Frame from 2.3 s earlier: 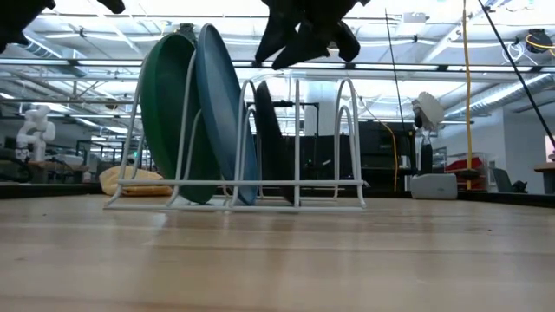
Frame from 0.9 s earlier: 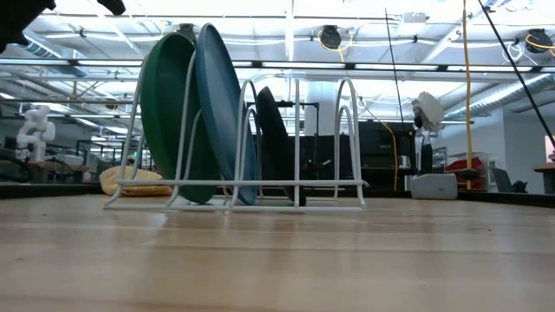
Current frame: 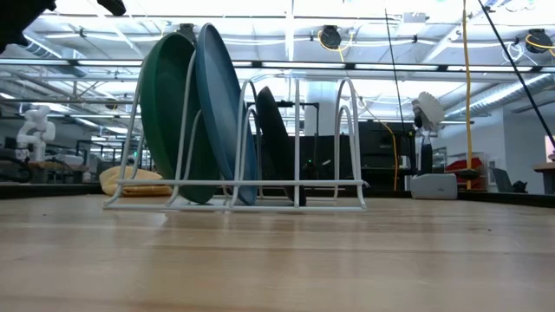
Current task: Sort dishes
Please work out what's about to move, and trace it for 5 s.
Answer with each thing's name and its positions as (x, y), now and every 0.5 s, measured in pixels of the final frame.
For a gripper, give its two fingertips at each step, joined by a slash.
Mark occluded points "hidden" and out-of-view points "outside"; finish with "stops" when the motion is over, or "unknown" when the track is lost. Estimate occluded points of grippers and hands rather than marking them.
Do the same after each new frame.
dark shallow dish: hidden hidden hidden hidden hidden (552, 198) (408, 7) (349, 2) (286, 1) (223, 1) (183, 1)

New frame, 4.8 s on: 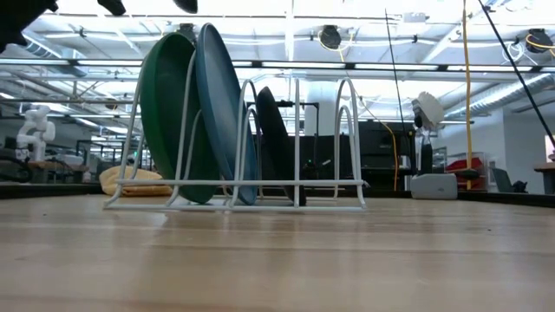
dark shallow dish: (185, 1) (180, 2) (189, 2) (238, 1) (297, 2) (326, 19) (329, 50) (325, 74) (325, 85) (326, 102) (327, 120)
robot's left gripper: outside outside outside outside outside outside outside (150, 12)/outside (148, 47)/(139, 35) (146, 74)/(138, 64) (145, 84)/(138, 76)
robot's right gripper: outside outside outside outside outside outside outside (317, 34)/(317, 34) (318, 45)/(318, 45) (314, 66)/(314, 66) (312, 72)/(314, 74)

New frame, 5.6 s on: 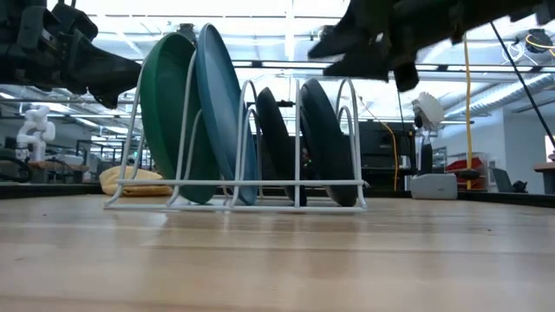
robot's left gripper: (145, 90)/(137, 82) (144, 95)/(136, 88) (144, 99)/(136, 92) (144, 100)/(137, 94) (143, 104)/(136, 99) (145, 108)/(139, 103) (146, 119)/(140, 114) (147, 119)/(141, 115) (148, 120)/(144, 116) (148, 107)/(142, 102) (146, 99)/(142, 94)
robot's right gripper: (309, 58)/(322, 74) outside (408, 37)/(408, 37) (416, 53)/(416, 53) (438, 57)/(438, 57) (449, 61)/(449, 61) (445, 62)/(445, 62) (439, 72)/(439, 72) stops

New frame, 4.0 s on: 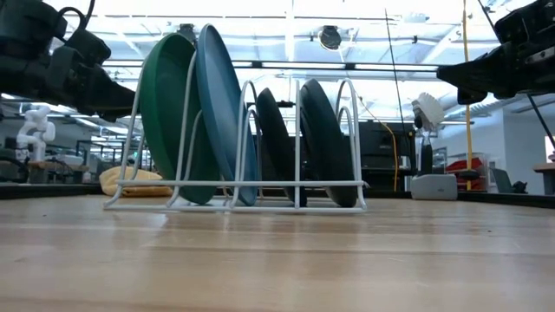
robot's left gripper: (148, 120)/(144, 116) (148, 107)/(142, 102) (146, 99)/(142, 94) stops

